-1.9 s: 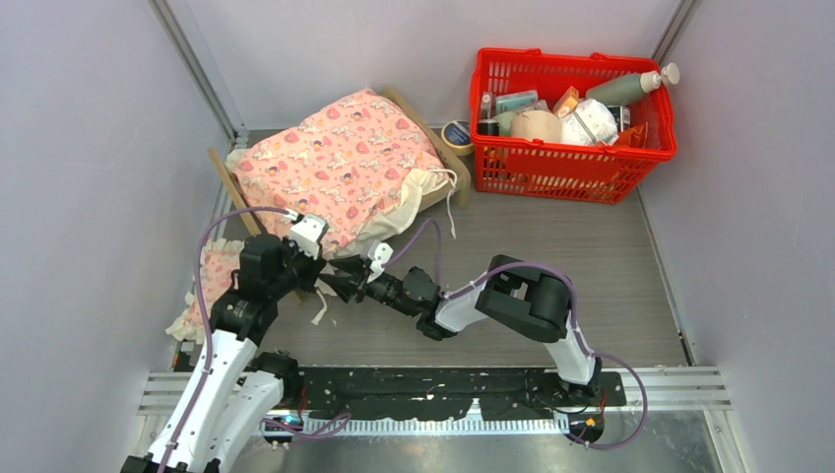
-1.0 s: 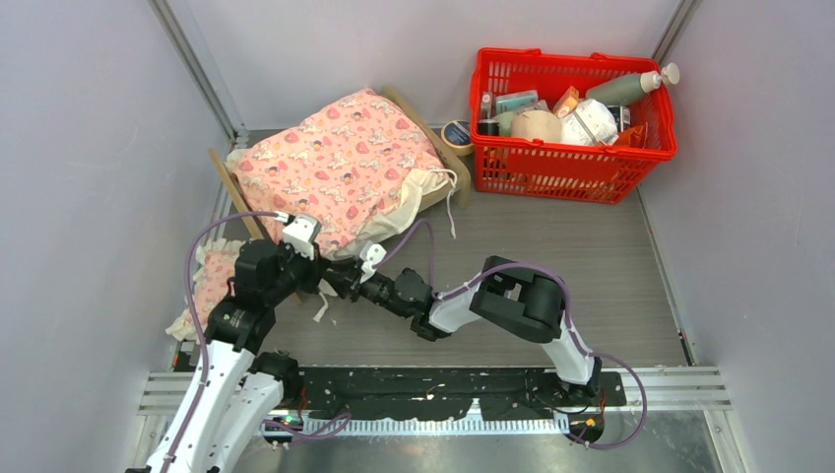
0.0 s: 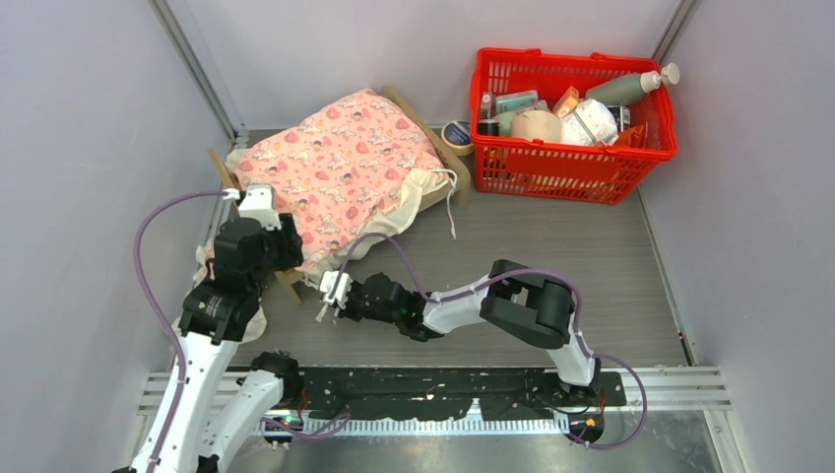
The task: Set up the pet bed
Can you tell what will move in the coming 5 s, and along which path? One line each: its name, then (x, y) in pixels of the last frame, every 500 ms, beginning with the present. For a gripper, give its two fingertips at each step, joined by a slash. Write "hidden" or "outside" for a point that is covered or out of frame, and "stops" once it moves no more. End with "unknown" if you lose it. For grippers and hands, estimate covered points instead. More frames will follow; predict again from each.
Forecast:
robot's left gripper: (279, 239)/(301, 238) (270, 261)/(290, 256) (248, 270)/(268, 258) (249, 270)/(269, 258) (253, 268)/(272, 255) (253, 267)/(272, 255) (252, 268)/(271, 256) (252, 268)/(271, 256) (248, 271)/(268, 257) (241, 272)/(262, 258) (254, 282)/(271, 267)
robot's right gripper: (326, 299)/(326, 298) (322, 311)/(322, 310) (326, 297)/(326, 296) (337, 292)/(337, 291) (328, 288)/(328, 287) (330, 290)/(331, 289) (328, 298)/(328, 297) (325, 294)/(325, 294) (312, 284)/(312, 283) (306, 280)/(307, 279) (301, 293)/(302, 292)

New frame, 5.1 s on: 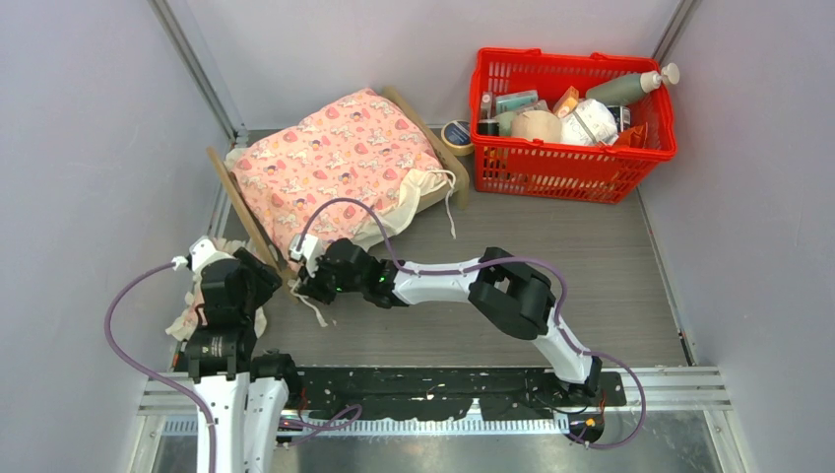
robot's right gripper: (300, 291)/(300, 290) (297, 292)/(297, 291) (299, 287)/(301, 283) (294, 287)/(297, 281) (293, 284)/(293, 284) (293, 284)/(294, 282) (305, 294)/(308, 289) (312, 295)/(315, 287) (313, 294)/(317, 284) (320, 285)/(324, 278) (325, 282)/(325, 281)

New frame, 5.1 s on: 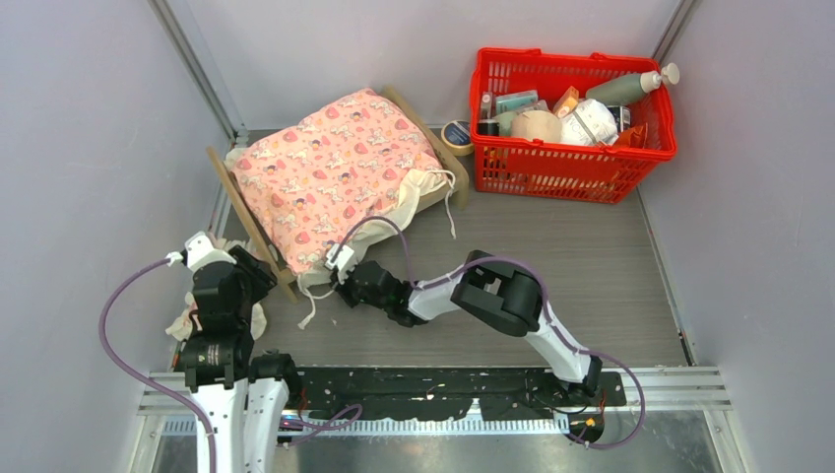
robot's left gripper: (249, 275)/(266, 262) (249, 275)/(266, 263) (251, 275)/(267, 263) (252, 275)/(268, 262) (234, 278)/(251, 262) (223, 279)/(238, 261) (220, 280)/(235, 262) (221, 282)/(236, 264) (227, 286)/(242, 269) (240, 284)/(256, 268) (244, 285)/(260, 269)
robot's right gripper: (331, 285)/(331, 284) (322, 299)/(323, 299) (311, 299)/(311, 299) (327, 292)/(331, 289) (322, 289)/(333, 288) (329, 305)/(339, 305) (329, 305)/(332, 305) (335, 304)/(335, 303) (324, 315)/(325, 314) (314, 303)/(314, 303) (319, 287)/(320, 287)

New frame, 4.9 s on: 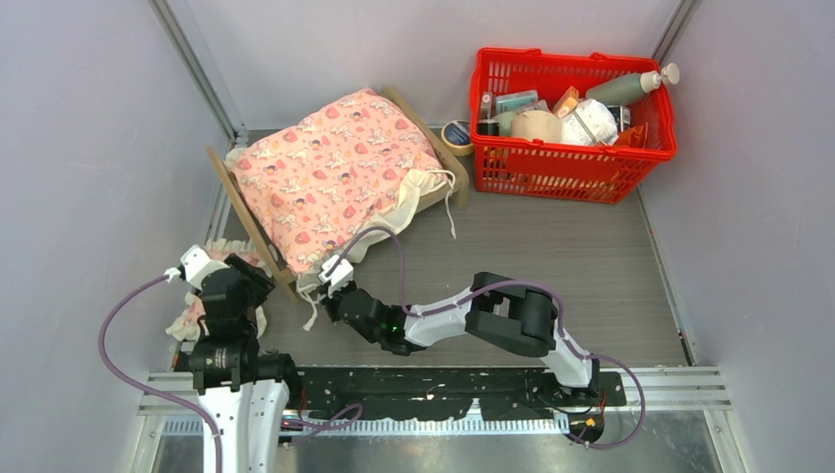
robot's left gripper: (243, 285)/(260, 269) (243, 285)/(259, 269) (243, 285)/(259, 269) (244, 285)/(259, 269) (245, 286)/(260, 270) (248, 288)/(262, 272) (265, 299)/(276, 283) (279, 303)/(287, 289) (285, 300)/(294, 286) (295, 283)/(305, 277) (298, 280)/(310, 276)
robot's right gripper: (318, 288)/(319, 288) (319, 291)/(320, 290) (317, 294)/(317, 294) (309, 294)/(310, 294) (300, 280)/(301, 280) (289, 292)/(289, 292) (304, 287)/(304, 287) stops

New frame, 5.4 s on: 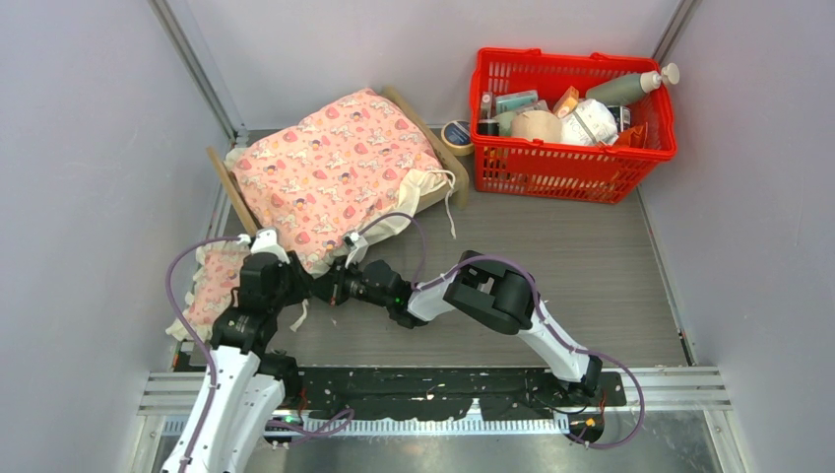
robot's left gripper: (298, 281)/(311, 278) (294, 280)/(306, 277) (309, 277)/(310, 276) (312, 276)/(313, 276) (312, 277)/(313, 277) (311, 278)/(312, 278) (311, 278)/(312, 278) (306, 279)/(312, 277) (281, 277)/(293, 271) (266, 275)/(279, 268) (283, 284)/(292, 280)
robot's right gripper: (305, 288)/(305, 288) (305, 288)/(305, 288) (303, 285)/(304, 285) (303, 281)/(306, 279) (303, 282)/(304, 281) (303, 288)/(307, 286) (304, 293)/(310, 289) (329, 285)/(338, 282) (319, 276)/(330, 274) (321, 280)/(322, 280) (328, 296)/(329, 296)

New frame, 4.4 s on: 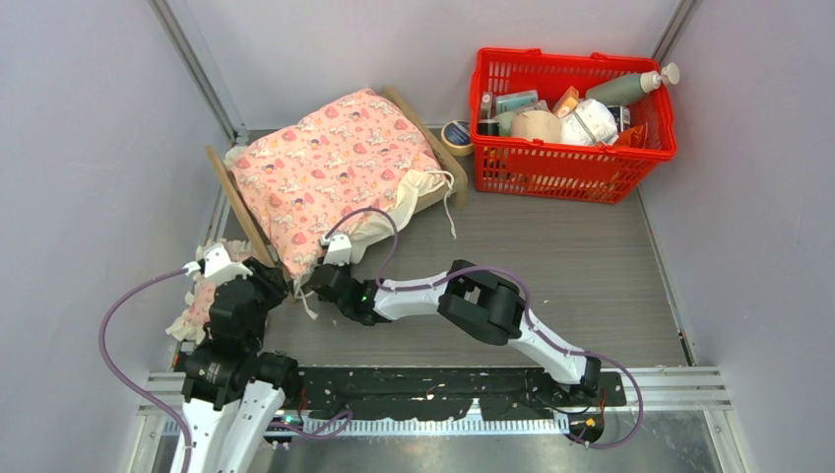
robot's left gripper: (266, 274)/(279, 267) (281, 283)/(290, 279) (293, 285)/(303, 281) (297, 279)/(301, 278) (299, 277)/(300, 277) (302, 282)/(302, 281) stops
robot's right gripper: (321, 279)/(321, 279) (330, 296)/(331, 295) (313, 298)/(313, 298) (303, 288)/(304, 287) (317, 294)/(318, 293) (329, 300)/(336, 297) (324, 292)/(335, 288) (323, 295)/(327, 293) (333, 299)/(333, 298) (307, 297)/(307, 296) (294, 307)/(294, 307)

